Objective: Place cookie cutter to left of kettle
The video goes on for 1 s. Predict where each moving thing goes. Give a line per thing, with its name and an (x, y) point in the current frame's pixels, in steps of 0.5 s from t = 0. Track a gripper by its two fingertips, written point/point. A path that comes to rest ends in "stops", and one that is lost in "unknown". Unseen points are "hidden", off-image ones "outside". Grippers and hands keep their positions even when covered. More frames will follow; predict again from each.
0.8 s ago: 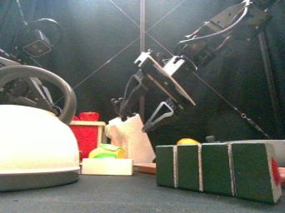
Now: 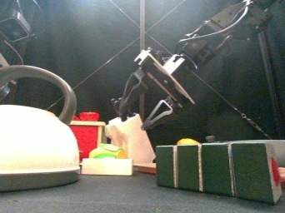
right gripper: (122, 117)/(142, 129) (131, 101)/(150, 117) (148, 80)/(160, 96)

